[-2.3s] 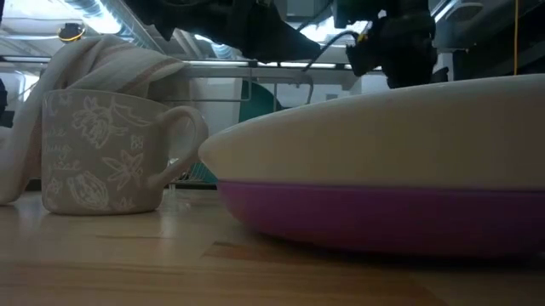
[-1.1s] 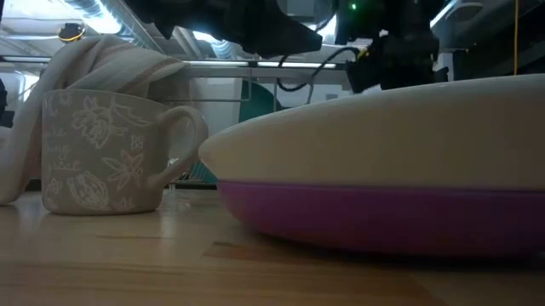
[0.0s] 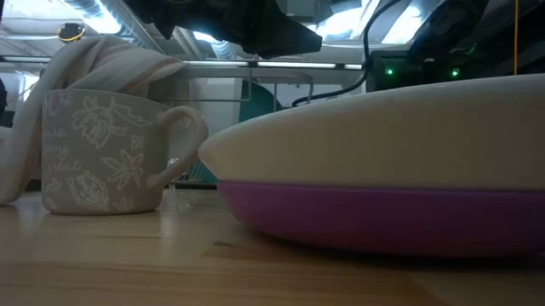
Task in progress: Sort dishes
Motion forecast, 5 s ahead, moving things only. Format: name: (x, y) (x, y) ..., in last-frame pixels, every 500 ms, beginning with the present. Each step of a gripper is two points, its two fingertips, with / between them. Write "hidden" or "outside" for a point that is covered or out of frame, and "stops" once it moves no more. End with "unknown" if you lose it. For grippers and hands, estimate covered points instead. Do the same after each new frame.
robot's left gripper: (319, 45)/(319, 40) (319, 45)/(319, 40) (319, 46)/(318, 41) (316, 54)/(315, 49) (316, 54)/(315, 50) (316, 55)/(315, 50) stops
robot's right gripper: (426, 197)/(426, 189) (420, 185)/(421, 177) (448, 175)/(446, 171) (453, 158)/(453, 157) (423, 140)/(425, 143) (424, 159)/(426, 161) (421, 159)/(423, 160) (415, 158)/(417, 160) (415, 169)/(417, 170) (418, 172)/(419, 172) (430, 149)/(430, 149)

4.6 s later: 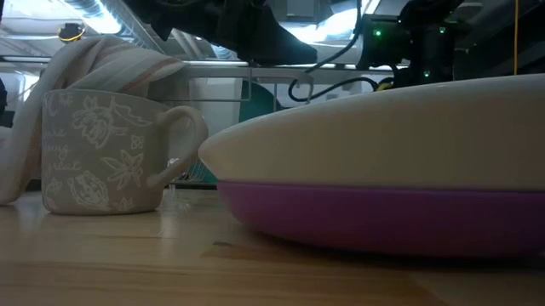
dark green plate: hidden hidden hidden (400, 98) (392, 85) (376, 50) (357, 10) (354, 4) (335, 16) (308, 18) (291, 19)
robot's left gripper: (314, 58)/(313, 54) (315, 57)/(313, 54) (319, 38)/(316, 36) (318, 29)/(322, 25) (309, 42)/(317, 36) outside outside outside outside (231, 11)/outside (225, 37)/(235, 27)
robot's right gripper: (420, 171)/(420, 171) (428, 141)/(429, 141) (410, 101)/(411, 101) (404, 78)/(404, 79) (402, 62)/(402, 62) (377, 2)/(377, 3) outside outside outside outside outside

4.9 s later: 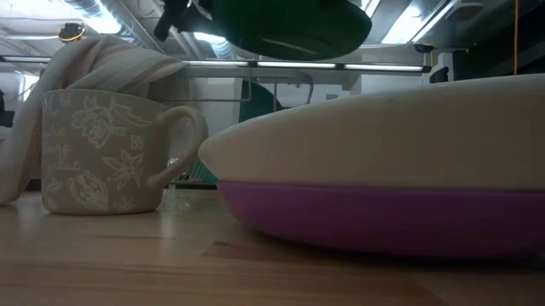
dark green plate: (291, 19) (290, 19) (281, 29) (271, 43) (259, 57) (238, 80) (235, 91) (237, 99) (238, 92) (233, 109) (228, 125)
robot's left gripper: (226, 34)/(236, 24) (227, 37)/(231, 33) (228, 37)/(228, 37) (223, 38)/(223, 38) (225, 19)/(225, 19) (216, 36)/(216, 36) (223, 41)/(223, 41) (233, 56)/(233, 56) (238, 44)/(238, 44) (234, 60)/(234, 60) (237, 76)/(237, 77)
robot's right gripper: outside outside outside outside outside (349, 7)/(347, 9) outside outside/(382, 2) (390, 15)/(387, 17) (387, 27)/(385, 29) (375, 38)/(373, 40)

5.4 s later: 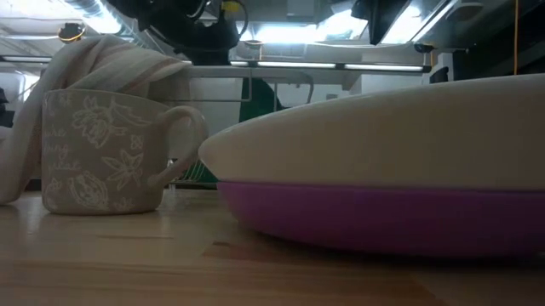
robot's left gripper: (240, 87)/(238, 92) (245, 72)/(245, 82) (240, 77)/(240, 87) (240, 86)/(241, 95) (249, 86)/(249, 96) (246, 82)/(247, 93) (247, 76)/(247, 88) (251, 52)/(254, 64) (254, 39)/(256, 49) (241, 49)/(241, 56) (236, 55)/(237, 61)
robot's right gripper: (374, 37)/(373, 39) (376, 37)/(374, 39) (376, 37)/(374, 38) (372, 36)/(371, 38) (369, 35)/(367, 37) (368, 35)/(366, 37) (368, 35)/(367, 37) (380, 41)/(379, 42) (375, 54)/(375, 56) (419, 141)/(419, 142) (421, 176)/(421, 177)

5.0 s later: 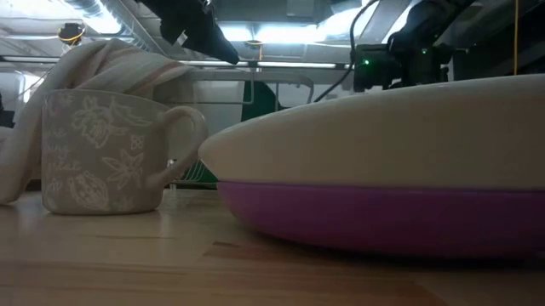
light green plate: hidden hidden hidden hidden hidden hidden hidden hidden (425, 88) (390, 39) (371, 33)
robot's right gripper: (420, 176)/(421, 177) (420, 175)/(421, 177) (408, 160)/(410, 167) (399, 165)/(404, 170) (401, 184)/(404, 185) (409, 194)/(410, 193) (423, 190)/(423, 189) (419, 152)/(419, 152) (411, 70)/(411, 70) outside outside

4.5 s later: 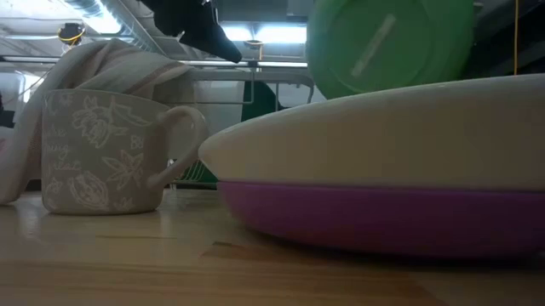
light green plate: (390, 39) (371, 33) (357, 38) (345, 46) (323, 40) (302, 35) (295, 34) (293, 34) (288, 38) (279, 36) (260, 30)
robot's left gripper: (239, 56)/(238, 59) (241, 54)/(242, 54) (259, 5)/outside outside (248, 4)/outside (247, 4)/(259, 0) (242, 18)/(255, 16) (248, 21)/(254, 20) (251, 22)/(252, 22) (246, 1)/(246, 1) outside
robot's right gripper: outside outside (377, 17)/(377, 17) (376, 59)/(376, 58) (348, 59)/(347, 58) (344, 58)/(343, 57) (343, 56)/(343, 55) (341, 54)/(341, 53) (343, 63)/(340, 58) (332, 63)/(327, 49) (378, 100)/(371, 91)

